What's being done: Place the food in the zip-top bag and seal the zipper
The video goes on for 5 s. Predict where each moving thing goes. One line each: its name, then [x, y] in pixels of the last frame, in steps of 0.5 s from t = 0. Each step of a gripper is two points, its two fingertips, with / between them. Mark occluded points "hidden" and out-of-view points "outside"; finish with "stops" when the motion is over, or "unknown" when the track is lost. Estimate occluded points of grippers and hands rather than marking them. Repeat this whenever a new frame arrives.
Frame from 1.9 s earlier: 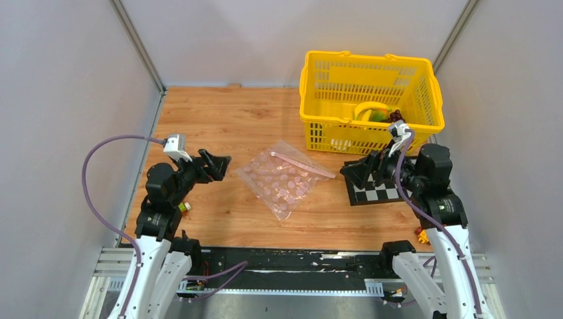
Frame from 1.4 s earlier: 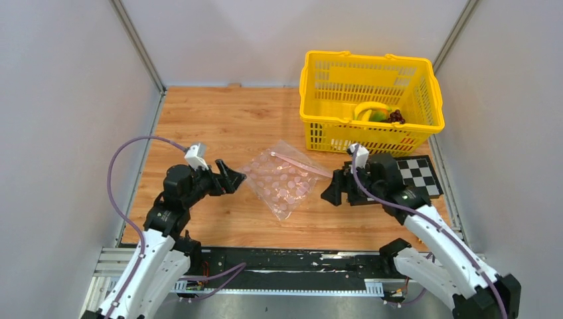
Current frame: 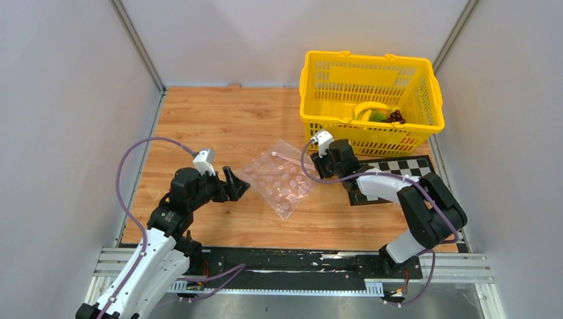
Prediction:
clear zip-top bag: [282, 179] [278, 178] [268, 192] [262, 207] [263, 208] [264, 209] stops
robot's left gripper: [229, 184]/[248, 184] [230, 185]/[248, 185] [251, 186]/[268, 188] [269, 189]/[284, 190] [276, 186]/[292, 187] [278, 187]/[289, 187] [277, 190]/[290, 191] [278, 183]/[293, 184] [277, 191]/[289, 192] [273, 191]/[288, 191] [280, 190]/[282, 190]
robot's right gripper: [316, 167]/[323, 162] [314, 169]/[314, 168] [300, 190]/[300, 190] [296, 195]/[296, 195] [297, 198]/[297, 197] [296, 200]/[297, 200] stops

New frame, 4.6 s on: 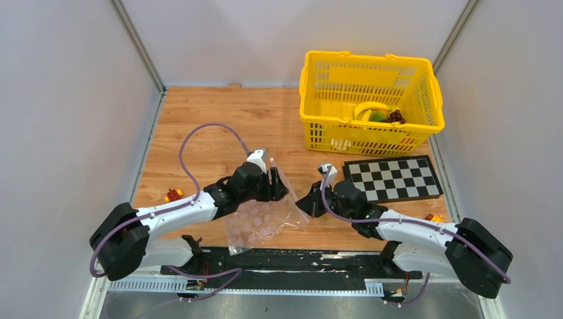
clear zip-top bag: [263, 212] [262, 209] [261, 194] [262, 191] [261, 193] [261, 193] [258, 187] [251, 181] stops
yellow plastic basket: [370, 101] [370, 101] [370, 101] [370, 101] [370, 101] [370, 101] [370, 101] [370, 101] [370, 101] [368, 102] [360, 107]
robot's left gripper: [273, 190]/[288, 190] [282, 188]/[282, 188] [279, 161]/[279, 161] [264, 175]/[264, 175] [271, 179]/[271, 179] [264, 182]/[273, 185] [265, 183]/[265, 183] [250, 169]/[250, 169] [250, 173]/[250, 173] [255, 174]/[255, 174] [255, 174]/[255, 174]
robot's right gripper: [295, 204]/[295, 204] [295, 203]/[295, 203] [299, 193]/[299, 193] [296, 189]/[297, 188] [283, 176]/[290, 174] [281, 180]/[281, 180] [281, 182]/[281, 182] [287, 177]/[291, 176] [313, 123]/[334, 117] [360, 103]/[382, 106] [333, 130]/[353, 128]

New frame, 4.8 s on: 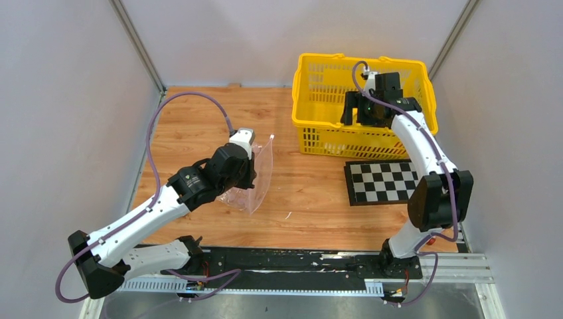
yellow plastic basket: [363, 105] [354, 112] [345, 118] [338, 124] stops
yellow banana: hidden hidden hidden hidden hidden hidden [331, 141] hidden [326, 122] [305, 124] [273, 138]
white garlic bulb: [334, 147] [327, 156] [321, 165] [315, 172] [315, 172] [315, 172] [315, 172] [315, 172] [315, 172] [315, 172] hidden
robot's right gripper: [341, 121]/[362, 121] [324, 141]/[346, 136] [320, 156]/[338, 149] [321, 153]/[337, 146] [318, 152]/[335, 145] [316, 152]/[331, 147] [318, 142]/[333, 138] [322, 146]/[328, 145] [320, 123]/[327, 122] [299, 129]/[304, 125] [261, 157]/[264, 150]

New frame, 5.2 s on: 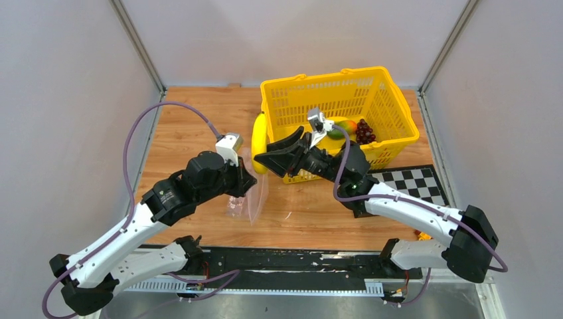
clear zip-top bag: [249, 186] [249, 185] [248, 182] [241, 177] [237, 176] [243, 179] [247, 181] stops
yellow banana: [259, 144] [253, 149] [255, 179] [245, 192] [236, 193] [238, 198] stops
robot's left gripper: [256, 180]/[256, 180] [255, 179]/[255, 179] [251, 176]/[251, 176] [242, 172]/[242, 172] [243, 171]/[243, 171] [252, 174]/[252, 174] [255, 176]/[255, 176] [255, 177]/[255, 177] stops
robot's right gripper: [255, 155]/[257, 149] [248, 160]/[251, 154] [248, 173]/[251, 161] [247, 183]/[248, 167] [277, 139]/[288, 124] [319, 133]/[335, 128] [320, 143]/[334, 135] [319, 156]/[332, 148] [318, 159]/[329, 154] [319, 149]/[328, 145] [309, 123]/[318, 118]

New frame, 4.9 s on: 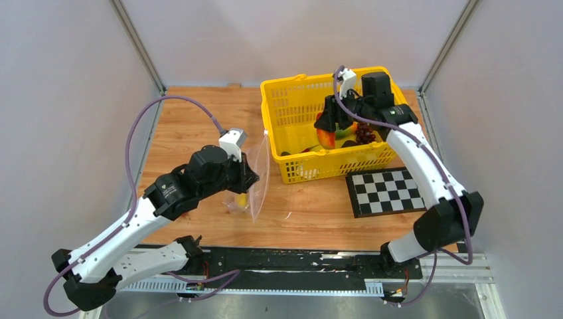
red-orange fruit: [325, 131] [283, 150] [263, 155] [257, 166] [254, 178] [250, 190] stops
robot's right gripper: [315, 125]/[325, 120] [276, 142]/[282, 131] [252, 154]/[258, 140] [253, 156]/[259, 141] [252, 168]/[259, 145] [263, 155]/[275, 131] [305, 121]/[323, 114] [301, 142]/[314, 139] [299, 155]/[311, 153] [300, 159]/[310, 156] [304, 160]/[307, 159]

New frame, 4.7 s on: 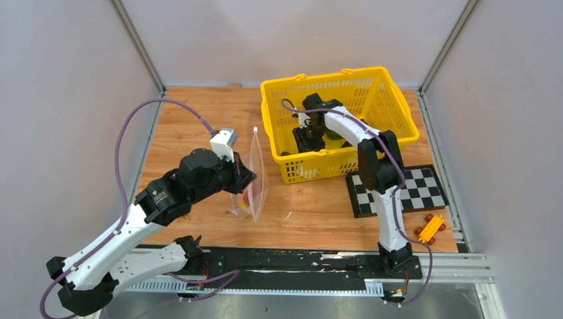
white garlic bulb: [315, 172] [314, 169] [310, 142] [305, 128] [287, 145] [266, 164] [260, 166] [261, 174] [257, 187] [255, 191] [255, 192]
robot's right gripper: [302, 160]/[309, 158] [306, 159]/[306, 158] [310, 127]/[311, 127] [307, 120]/[308, 119] [289, 136]/[290, 134] [270, 155]/[271, 153] [256, 157]/[256, 156] [261, 161]/[264, 150] [263, 163]/[271, 140] [324, 109]/[349, 101] [357, 140]/[381, 136]

